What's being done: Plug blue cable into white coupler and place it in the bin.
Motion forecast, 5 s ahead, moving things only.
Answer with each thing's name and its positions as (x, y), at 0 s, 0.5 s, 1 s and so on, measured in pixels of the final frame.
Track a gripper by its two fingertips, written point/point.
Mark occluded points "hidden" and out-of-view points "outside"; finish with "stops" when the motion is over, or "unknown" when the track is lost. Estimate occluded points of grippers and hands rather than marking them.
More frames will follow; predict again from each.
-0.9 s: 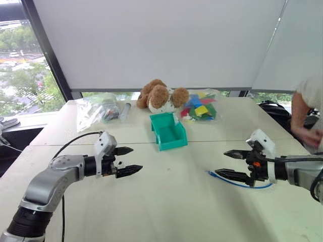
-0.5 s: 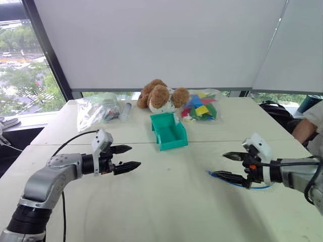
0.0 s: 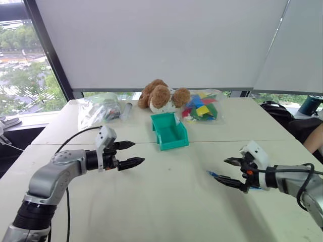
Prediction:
blue ethernet cable: (243, 185) (243, 185) (240, 184) (213, 183) (188, 183) (188, 180) (189, 176) (192, 153) (194, 139) (193, 134) (193, 127)
left gripper: (136, 144)/(145, 159) (140, 143)/(150, 159) (141, 145)/(150, 160) (142, 153)/(150, 170) (144, 166)/(150, 186) (151, 170)/(154, 183) (157, 175)/(158, 180) (163, 161)/(162, 164) (164, 152)/(164, 156) (159, 152)/(162, 162) (122, 143)/(133, 157)
right gripper: (224, 161)/(213, 177) (230, 175)/(223, 192) (222, 178)/(220, 182) (196, 176)/(196, 185) (175, 173)/(176, 198) (183, 172)/(180, 195) (191, 171)/(185, 193) (178, 160)/(173, 170) (164, 150)/(163, 154) (162, 147)/(161, 151) (162, 143)/(162, 146)

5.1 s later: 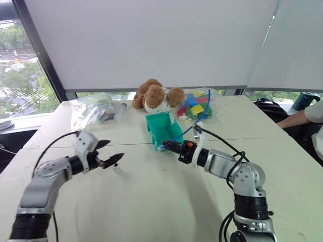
blue ethernet cable: (192, 126) (191, 124) (193, 126) (184, 132) (173, 144) (161, 155) (157, 162) (152, 165) (146, 165) (157, 150) (175, 88)
white coupler: (117, 164) (117, 164) (119, 165) (134, 170) (148, 176) (163, 181) (160, 183) (157, 185) (152, 188) (155, 188) (164, 128)
left gripper: (111, 141)/(124, 154) (107, 158)/(121, 167) (122, 166)/(125, 167) (137, 170)/(141, 173) (151, 175)/(155, 180) (166, 180)/(169, 187) (163, 182)/(166, 189) (160, 184)/(162, 191) (157, 180)/(161, 197) (143, 168)/(146, 190) (136, 164)/(143, 183)
right gripper: (162, 142)/(163, 145) (159, 141)/(160, 145) (163, 142)/(164, 146) (164, 152)/(164, 155) (162, 163)/(163, 166) (160, 174)/(161, 177) (157, 176)/(158, 179) (153, 178)/(155, 181) (147, 180)/(149, 184) (154, 178)/(155, 182) (165, 119)/(165, 122)

